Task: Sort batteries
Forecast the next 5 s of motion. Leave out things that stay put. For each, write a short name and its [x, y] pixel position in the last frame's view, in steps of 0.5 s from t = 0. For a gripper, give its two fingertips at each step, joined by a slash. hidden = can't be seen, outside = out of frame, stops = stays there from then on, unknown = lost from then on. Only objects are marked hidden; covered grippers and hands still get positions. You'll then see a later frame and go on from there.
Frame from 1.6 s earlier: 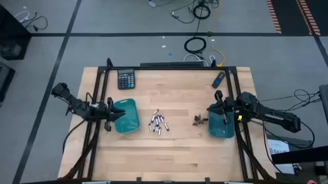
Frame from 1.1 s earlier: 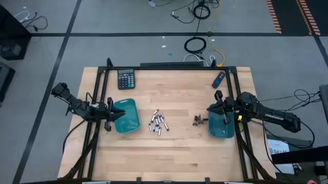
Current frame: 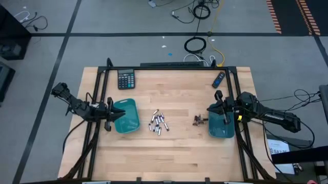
robot's left gripper: [125, 112]/[125, 114] [125, 112]/[125, 114] [125, 112]/[125, 114] [125, 112]/[125, 114] [125, 110]/[125, 112] [125, 110]/[124, 112] [125, 109]/[124, 111] [124, 109]/[124, 110] [123, 104]/[123, 106] [118, 97]/[118, 99] [127, 96]/[129, 101]
robot's right gripper: [207, 109]/[207, 109] [207, 109]/[207, 109] [207, 109]/[207, 109] [207, 106]/[207, 106] [209, 99]/[209, 99] [209, 99]/[209, 99] [209, 99]/[209, 99] [199, 99]/[199, 99] [188, 116]/[188, 116] [188, 123]/[188, 119] [197, 128]/[197, 120]

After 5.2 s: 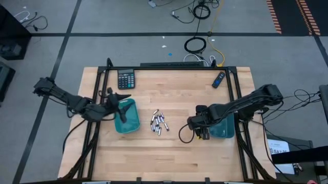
robot's left gripper: [132, 95]/[136, 102] [141, 102]/[145, 109] [143, 103]/[147, 110] stops
robot's right gripper: [198, 129]/[197, 121] [197, 133]/[195, 126] [195, 130]/[195, 124] [195, 128]/[195, 124] [194, 127]/[194, 122] [195, 127]/[195, 123] [196, 127]/[196, 127] [209, 118]/[209, 118] [218, 125]/[219, 118] [203, 119]/[202, 113] [198, 119]/[195, 114]

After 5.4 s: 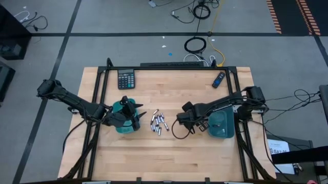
robot's right gripper: [196, 119]/[193, 115] [197, 118]/[194, 115] [196, 119]/[194, 117] [192, 113]/[192, 113] [215, 118]/[215, 117] [217, 123]/[218, 117] [203, 128]/[202, 123] [201, 130]/[201, 125] [202, 129]/[202, 125] stops

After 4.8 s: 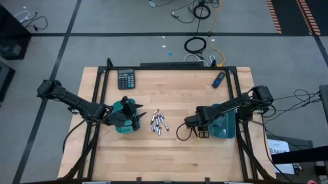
black and copper battery: [217, 126] [218, 126] [219, 126] hidden hidden [218, 126] [218, 126] hidden hidden [224, 126] [226, 131]
black and copper battery: hidden hidden hidden [198, 119] hidden hidden hidden hidden [192, 114] [191, 112] hidden
robot's right gripper: [201, 127]/[201, 122] [204, 126]/[204, 123] [200, 121]/[199, 121] [215, 120]/[215, 118] [207, 124]/[207, 117] [204, 122]/[203, 117] [206, 123]/[205, 118] [203, 120]/[203, 119] [218, 116]/[219, 114] [207, 116]/[208, 109] [193, 114]/[192, 108]

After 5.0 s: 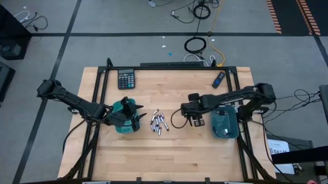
robot's left gripper: [144, 106]/[147, 113] [143, 106]/[146, 113] [143, 106]/[146, 113] [143, 106]/[146, 113] [143, 106]/[146, 113] [143, 106]/[146, 113] [143, 106]/[146, 113] [143, 106]/[146, 113] [143, 109]/[146, 116] [149, 112]/[151, 119] [160, 118]/[161, 125]
robot's right gripper: [193, 114]/[192, 108] [193, 116]/[191, 111] [191, 115]/[190, 113] [197, 110]/[197, 110] [215, 122]/[215, 118] [208, 130]/[208, 124] [209, 134]/[207, 129] [209, 132]/[209, 131] [214, 119]/[214, 119] [224, 123]/[225, 118] [197, 119]/[198, 113]

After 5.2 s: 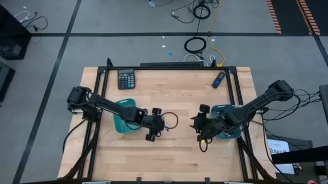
silver battery: [167, 127] hidden hidden hidden hidden hidden hidden hidden hidden [125, 109] [125, 110]
robot's left gripper: [163, 123]/[161, 130] [167, 122]/[164, 129] [166, 126]/[165, 128] [156, 118]/[156, 120] [128, 117]/[128, 120] [138, 106]/[139, 111] [155, 123]/[155, 129] [162, 127]/[161, 133] [158, 126]/[159, 132] [155, 124]/[156, 130] [156, 124]/[156, 130]
robot's right gripper: [190, 125]/[191, 119] [188, 128]/[189, 122] [187, 125]/[189, 120] [185, 121]/[188, 117] [185, 122]/[188, 118] [184, 121]/[187, 116] [187, 121]/[190, 117] stops

